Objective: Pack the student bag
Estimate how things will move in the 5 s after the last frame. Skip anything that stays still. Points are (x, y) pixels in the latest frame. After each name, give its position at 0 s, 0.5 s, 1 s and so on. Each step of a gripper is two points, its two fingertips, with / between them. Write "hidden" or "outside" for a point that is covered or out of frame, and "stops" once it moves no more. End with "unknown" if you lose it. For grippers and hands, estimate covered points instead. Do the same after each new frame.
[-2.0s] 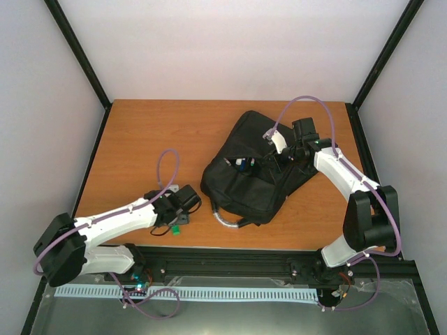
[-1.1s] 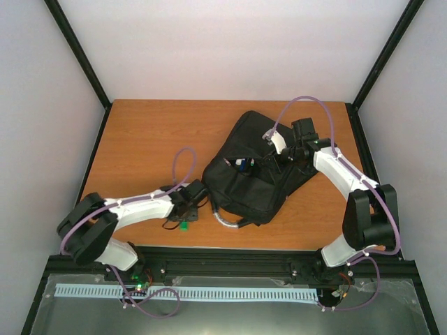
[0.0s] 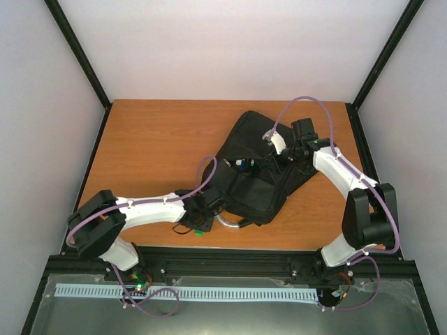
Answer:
green-capped highlighter: (202, 224) (222, 208) (242, 193) (254, 178) hidden (239, 182) (239, 180) hidden hidden (251, 165) hidden
robot's left gripper: (198, 223)/(205, 225) (208, 206)/(215, 207) (250, 186)/(257, 188) (252, 174)/(258, 176) (243, 172)/(257, 178) (230, 186)/(237, 189) (232, 185)/(232, 185) (248, 170)/(248, 170) (252, 167)/(252, 167) (233, 177)/(238, 179) (196, 171)/(213, 172)

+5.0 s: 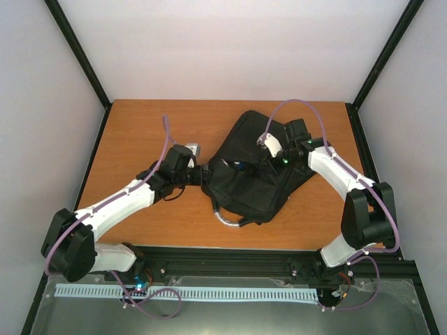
black backpack: (256, 167) (255, 168) (253, 170) (248, 174) stops
robot's left gripper: (196, 171)/(213, 171) (202, 177)/(214, 175) (209, 183)/(210, 183) (216, 199)/(216, 199) (218, 210)/(229, 211) (195, 192)/(210, 189) (207, 194)/(219, 189) (213, 192)/(219, 190) (218, 192)/(220, 191) stops
robot's right gripper: (259, 167)/(261, 165) (257, 187)/(263, 177) (287, 173)/(296, 167) (282, 166)/(290, 161) (272, 150)/(281, 145) (250, 159)/(258, 150) (248, 178)/(253, 171) (244, 184)/(249, 177) (238, 196)/(243, 192) (232, 195)/(237, 193) (232, 195)/(233, 194)

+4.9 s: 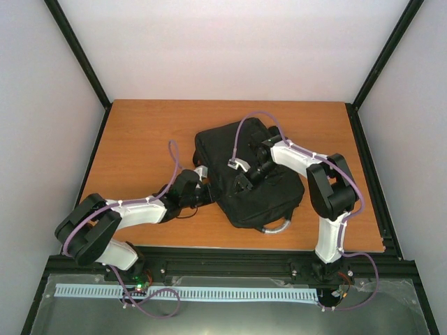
black backpack: (249, 174) (249, 174) (249, 174) (249, 174) (250, 174) (250, 174) (249, 174) (247, 173) (241, 170) (240, 166) (240, 165)
robot's left gripper: (221, 193)/(222, 193) (221, 193)/(222, 193) (222, 193)/(222, 193) (221, 193)/(222, 193) (221, 193)/(222, 192) (222, 192)/(222, 192) (220, 194)/(221, 194) (213, 190)/(214, 190) (203, 181)/(204, 181) (192, 168)/(206, 166) (166, 132)/(194, 132)
robot's right gripper: (232, 195)/(234, 194) (233, 194)/(234, 194) (244, 189)/(245, 189) (268, 180)/(268, 180) (287, 174)/(287, 174) (295, 173)/(295, 173) (302, 172)/(306, 171) (300, 176)/(305, 176) (298, 180)/(302, 180) (299, 175)/(303, 175) (312, 132)/(336, 124)

